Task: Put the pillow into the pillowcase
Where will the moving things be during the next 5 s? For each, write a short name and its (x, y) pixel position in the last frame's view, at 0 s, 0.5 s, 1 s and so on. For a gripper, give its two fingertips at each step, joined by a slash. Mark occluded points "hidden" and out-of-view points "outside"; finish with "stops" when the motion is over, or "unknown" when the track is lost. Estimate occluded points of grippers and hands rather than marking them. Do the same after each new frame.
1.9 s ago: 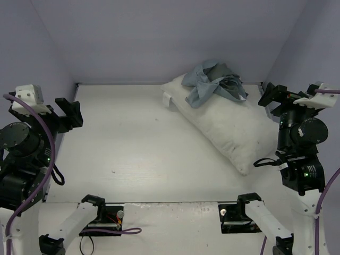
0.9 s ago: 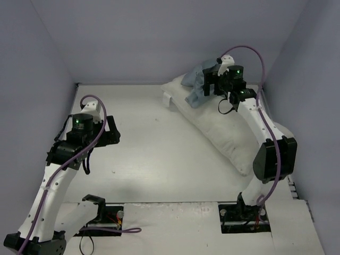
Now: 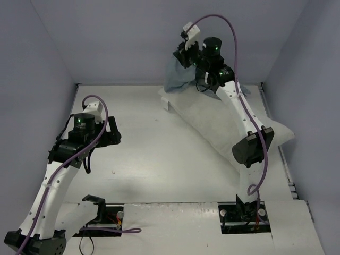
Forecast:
blue-grey pillowcase: (194, 76) (148, 140) (125, 176) (125, 182) (125, 182) (125, 182) (123, 107) (127, 106) (132, 130) (135, 138) (135, 139)
robot's left gripper: (103, 137)/(119, 135) (95, 127)/(113, 125) (91, 131)/(109, 129) (118, 138)/(133, 137) (129, 144)/(143, 144) (139, 145)/(139, 145) (94, 61)/(94, 61) (76, 97)/(76, 97) (100, 156)/(100, 155) (90, 132)/(101, 125) (100, 124)/(110, 119)
robot's right gripper: (172, 52)/(172, 52) (145, 63)/(145, 63) (157, 115)/(169, 107) (167, 152)/(177, 147) (165, 169)/(176, 165) (162, 179)/(165, 178) (146, 86)/(146, 86) (153, 102)/(153, 102) (170, 150)/(174, 146) (158, 116)/(164, 110) (150, 113)/(157, 108)

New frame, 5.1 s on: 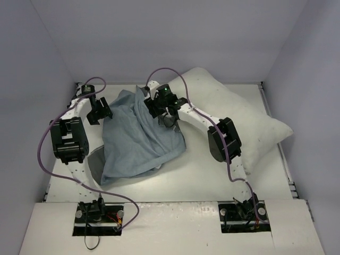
blue-grey pillowcase: (135, 139) (135, 139) (120, 122) (121, 125) (120, 125) (119, 125) (123, 126) (129, 127) (131, 127) stops
robot's left gripper: (101, 123)/(110, 118) (109, 115)/(109, 115) (65, 80)/(65, 80) (84, 98)/(97, 95) (110, 139)/(122, 138) (108, 134)/(121, 134) (114, 133)/(126, 133) (136, 136)/(146, 140) (145, 144)/(149, 146) (146, 135)/(146, 135) (146, 124)/(146, 124)
robot's right gripper: (149, 113)/(156, 107) (151, 112)/(151, 112) (160, 86)/(162, 85) (161, 96)/(171, 91) (164, 143)/(174, 138) (161, 143)/(162, 142) (181, 112)/(181, 112) (181, 118)/(181, 118) (182, 122)/(182, 122) (186, 124)/(187, 124) (168, 122)/(177, 115)

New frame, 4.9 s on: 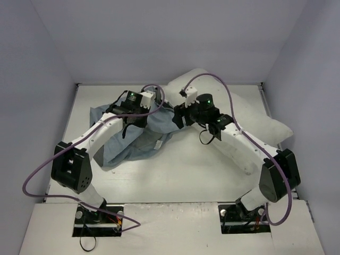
white pillow: (226, 116) (226, 116) (226, 116) (226, 116) (226, 116) (226, 116) (226, 116) (226, 116) (225, 117) (225, 118) (214, 135)
robot's left gripper: (146, 123)/(146, 123) (143, 122)/(143, 122) (142, 125)/(142, 125) (134, 125)/(148, 129) (133, 125)/(146, 130) (131, 117)/(145, 122) (138, 119)/(138, 119) (136, 110)/(136, 110) (135, 115)/(135, 115) (135, 114)/(135, 114) (134, 105)/(134, 105)
robot's right gripper: (173, 120)/(182, 113) (153, 133)/(160, 124) (150, 124)/(151, 123) (148, 122)/(148, 122) (145, 119)/(145, 119) (146, 118)/(146, 118) (147, 120)/(147, 120) (178, 98)/(191, 89) (188, 101)/(201, 92) (195, 98)/(195, 98) (210, 97)/(210, 96)

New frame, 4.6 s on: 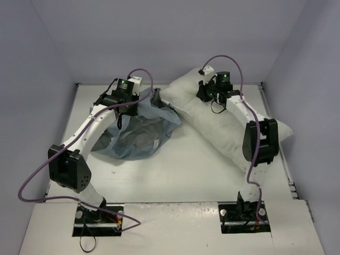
white pillow: (225, 117) (211, 140) (198, 160) (197, 153) (196, 147) (196, 142) (196, 142) (194, 142) stops
blue-grey pillowcase: (136, 125) (135, 123) (133, 122) (129, 122) (127, 121) (129, 119) (130, 116) (129, 115) (130, 112) (132, 110) (132, 110)
robot's left gripper: (134, 111)/(134, 111) (134, 105)/(134, 105) (133, 96)/(133, 96) (130, 109)/(130, 109) (129, 112)/(129, 112) (126, 122)/(126, 122) (141, 118)/(141, 118) (156, 101)/(156, 101) (155, 133)/(158, 133) (127, 131)/(140, 132) (130, 131)/(130, 131)
robot's right gripper: (197, 95)/(197, 94) (209, 103)/(209, 103) (183, 151)/(183, 151) (174, 145)/(174, 145) (166, 127)/(166, 127) (169, 115)/(169, 115) (166, 117)/(166, 117) (162, 107)/(162, 107) (164, 108)/(164, 108) (163, 109)/(163, 109) (161, 111)/(161, 111)

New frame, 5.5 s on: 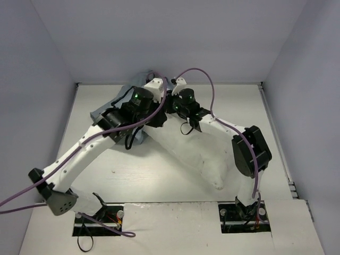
white pillow: (193, 138) (191, 141) (189, 143) (189, 143) (190, 144) (192, 143) (193, 142) (191, 143) (191, 141) (187, 144) (184, 147)
blue-grey pillowcase: (131, 108) (129, 112) (128, 115) (128, 115) (129, 118) (129, 122) (129, 124) (128, 132) (125, 131) (121, 131) (118, 132)
robot's left gripper: (165, 117)/(165, 117) (138, 127)/(151, 129) (131, 116)/(144, 119) (130, 114)/(135, 115) (154, 111)/(154, 111) (154, 139)/(154, 139) (166, 122)/(166, 122) (150, 137)/(156, 136) (136, 102)/(150, 102) (142, 106)/(155, 109) (145, 108)/(145, 108)
robot's right gripper: (158, 104)/(159, 104) (152, 117)/(153, 116) (152, 117)/(152, 117) (152, 117)/(152, 117) (151, 115)/(151, 115) (147, 118)/(147, 118) (154, 105)/(154, 105) (147, 121)/(151, 119) (175, 101)/(187, 96) (171, 117)/(181, 113) (170, 118)/(170, 118)

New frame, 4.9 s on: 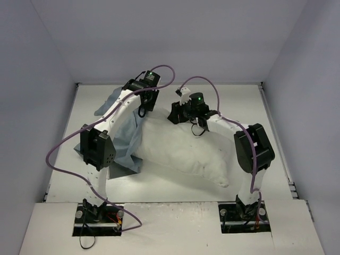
white pillow: (185, 147) (183, 150) (183, 154) (183, 153) (179, 155) (179, 147) (182, 148) (181, 149) (181, 147) (181, 138) (184, 137)
blue-grey pillowcase: (118, 132) (120, 131) (125, 132) (125, 132) (120, 129) (134, 99) (133, 105) (133, 103) (133, 103) (130, 98) (131, 98)
robot's left gripper: (142, 107)/(147, 109) (165, 105)/(165, 105) (171, 112)/(171, 112) (165, 107)/(165, 107) (178, 102)/(178, 102) (175, 110)/(176, 110) (145, 106)/(159, 111) (133, 118)/(146, 124) (139, 123)/(139, 123) (168, 126)/(168, 126) (139, 127)/(153, 129)
robot's right gripper: (168, 119)/(173, 117) (164, 116)/(164, 116) (167, 121)/(167, 121) (172, 114)/(183, 108) (158, 122)/(158, 122) (168, 117)/(168, 117) (175, 108)/(186, 105) (159, 128)/(170, 117) (163, 131)/(163, 131) (163, 113)/(163, 113) (169, 115)/(169, 115)

